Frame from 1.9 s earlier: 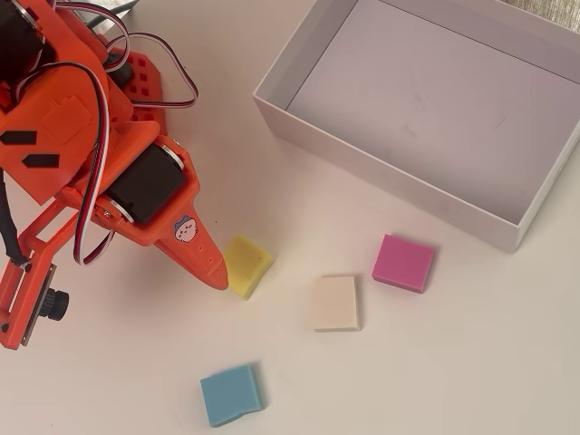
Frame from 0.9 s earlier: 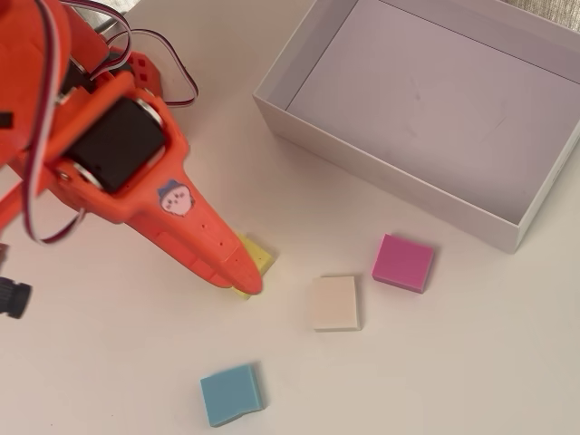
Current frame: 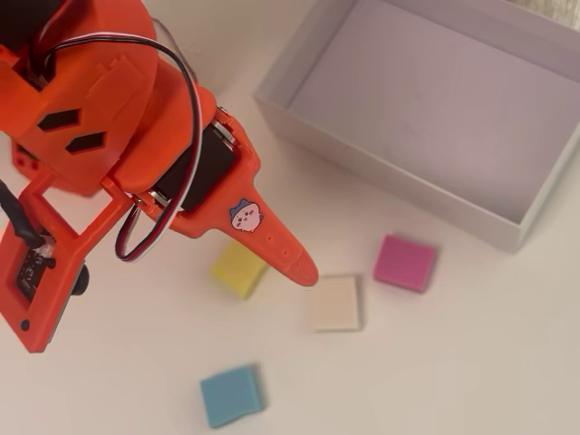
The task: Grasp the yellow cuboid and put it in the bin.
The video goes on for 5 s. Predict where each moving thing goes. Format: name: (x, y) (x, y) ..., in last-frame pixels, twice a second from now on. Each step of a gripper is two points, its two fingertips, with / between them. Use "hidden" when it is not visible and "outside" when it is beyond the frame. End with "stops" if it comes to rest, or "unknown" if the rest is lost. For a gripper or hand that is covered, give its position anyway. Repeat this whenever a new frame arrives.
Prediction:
yellow cuboid: (241, 266) (241, 266) (241, 266) (241, 266) (241, 266) (238, 277) (235, 291) (293, 298) (384, 154) (399, 70) (405, 109)
gripper: (247, 222)/(303, 275) (257, 237)/(322, 280) (252, 251)/(325, 269) (195, 232)/(263, 236) (200, 259)/(264, 267) (210, 269)/(255, 274) (216, 274)/(238, 277) (283, 326)/(305, 327) (406, 169)/(424, 154) (382, 63)/(404, 46) (381, 92)/(450, 50)

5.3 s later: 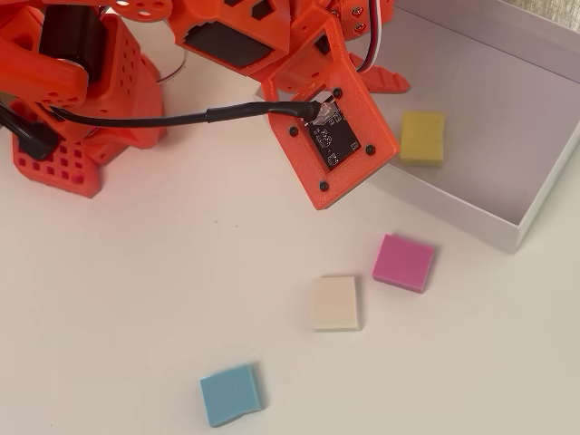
gripper: (413, 78)/outside (337, 309)/(400, 307) (222, 311)/(264, 353) (200, 290)/(216, 304) (193, 284)/(193, 284) stops

